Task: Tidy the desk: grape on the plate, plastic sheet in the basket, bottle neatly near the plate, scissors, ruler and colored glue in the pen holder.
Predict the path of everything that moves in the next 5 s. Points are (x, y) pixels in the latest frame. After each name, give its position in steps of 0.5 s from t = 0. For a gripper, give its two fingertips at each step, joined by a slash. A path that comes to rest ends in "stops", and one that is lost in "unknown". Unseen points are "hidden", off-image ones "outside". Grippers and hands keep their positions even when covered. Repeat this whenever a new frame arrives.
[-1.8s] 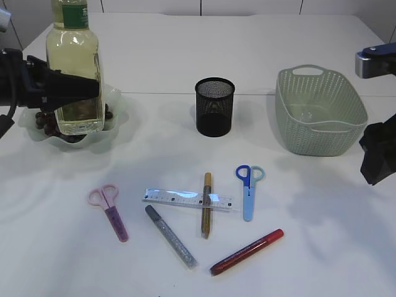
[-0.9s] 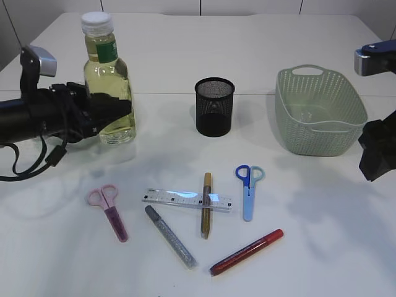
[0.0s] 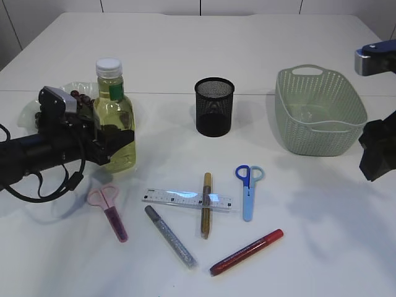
robot's left gripper: (121, 126)/(134, 134) (119, 125)/(133, 132) (120, 126)/(137, 135) (121, 121)/(140, 132) (116, 88)/(136, 101) (98, 40)/(119, 49) (77, 24)/(94, 29) (32, 52)/(48, 51) outside/(2, 89) outside/(6, 145) outside/(8, 206)
robot's right gripper: (369, 174)/outside (369, 174)/outside (369, 174)/outside (369, 174)/outside (369, 174)/outside (369, 174)/outside (366, 170)/outside (366, 169)/outside (366, 169)/outside (361, 173)/outside (322, 169)/(358, 171)

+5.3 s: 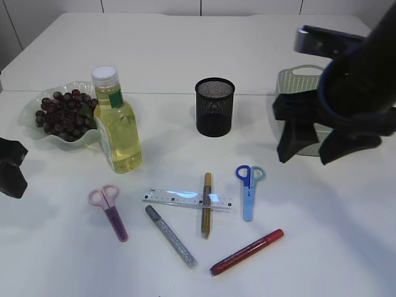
blue scissors: (249, 188) (249, 188) (249, 188) (249, 188) (249, 188) (249, 188) (249, 188) (249, 188) (246, 171) (237, 131) (229, 96)
robot's right gripper: (278, 157)/(315, 158) (235, 157)/(267, 161) (237, 185)/(267, 187) (239, 193)/(268, 195) (234, 187)/(263, 189) (234, 190)/(263, 193) (238, 191)/(257, 192) (242, 191)/(253, 192) (239, 183)/(250, 184) (229, 117)/(238, 120) (217, 51)/(224, 52)

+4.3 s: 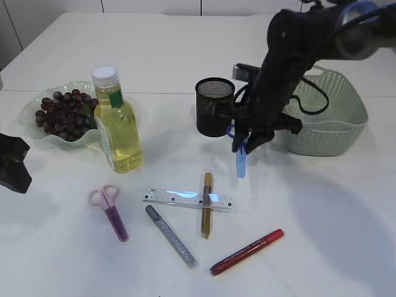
blue scissors: (241, 147) (232, 112) (224, 77) (218, 57) (220, 101) stops
robot's left gripper: outside/(27, 186) outside/(28, 186) outside/(24, 193) outside/(22, 197) outside/(21, 197) outside/(24, 198) (5, 192)/(36, 190) (33, 185)/(62, 174) (60, 194)/(89, 177) (77, 222)/(103, 207) (94, 204)/(118, 192)
robot's right gripper: (235, 150)/(245, 152) (221, 72)/(228, 76) (213, 49)/(220, 48) (212, 55)/(218, 53) (206, 56)/(216, 53) (224, 41)/(236, 39) (266, 50)/(284, 50) (278, 128)/(299, 122) (304, 135)/(327, 127) stops

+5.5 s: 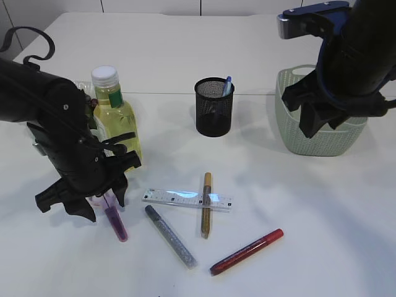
pink scissors: (109, 209) (109, 209) (109, 209) (109, 209) (107, 211) (106, 212) (105, 213) (100, 216) (94, 219) (95, 210) (95, 211)
robot's left gripper: (99, 217)/(122, 205) (104, 222)/(126, 210) (106, 221)/(128, 209) (102, 223)/(124, 212) (102, 224)/(122, 215) (107, 222)/(116, 218) (106, 225)/(115, 220) (100, 230)/(109, 226) (94, 229)/(103, 226) (94, 217)/(104, 214) (93, 218)/(103, 215)

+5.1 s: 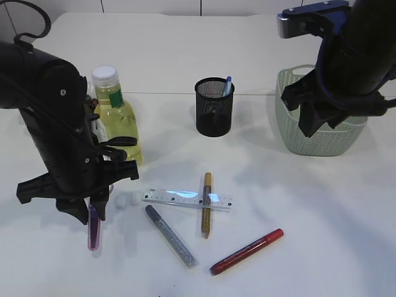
pink scissors: (95, 212) (113, 219) (122, 191) (130, 174) (137, 157) (147, 141) (157, 125) (164, 116) (166, 112) stops
robot's left gripper: (92, 220)/(103, 218) (109, 226)/(119, 225) (119, 195)/(129, 194) (123, 175)/(133, 175) (132, 164)/(141, 165) (145, 147)/(154, 148) (155, 135)/(164, 136) (164, 125)/(172, 125) (165, 124)/(173, 124) (165, 124)/(173, 124) (167, 120)/(176, 120)
robot's right gripper: (305, 131)/(327, 123) (305, 131)/(327, 123) (305, 131)/(327, 123) (305, 131)/(327, 123) (296, 127)/(318, 119) (273, 108)/(294, 104) (247, 58)/(264, 65) (211, 58)/(223, 71) (186, 66)/(198, 78) (171, 73)/(183, 84) (157, 77)/(169, 88)

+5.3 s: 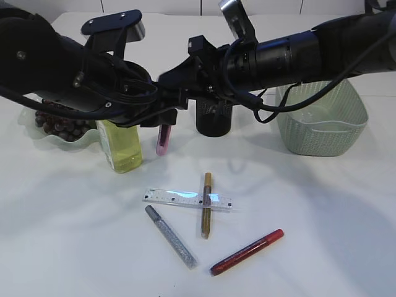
pink scissors: (168, 108) (168, 108) (166, 107) (202, 91) (229, 47) (230, 50) (219, 82) (215, 100) (215, 102) stops
robot's left gripper: (167, 120)/(176, 120) (167, 119)/(175, 119) (152, 122)/(185, 122) (121, 120)/(146, 123) (83, 145)/(100, 148) (26, 146)/(44, 146) (22, 149)/(40, 149) (22, 149)/(40, 149) (9, 161)/(28, 162) outside/(16, 145) outside
robot's right gripper: (159, 81)/(166, 89) (163, 85)/(165, 86) (162, 84)/(165, 86) (198, 72)/(200, 73) (223, 25)/(226, 25) (224, 29)/(226, 29) (213, 48)/(216, 47) (204, 46)/(221, 46) (223, 69)/(241, 72) (245, 90)/(267, 89) (229, 110)/(252, 104)

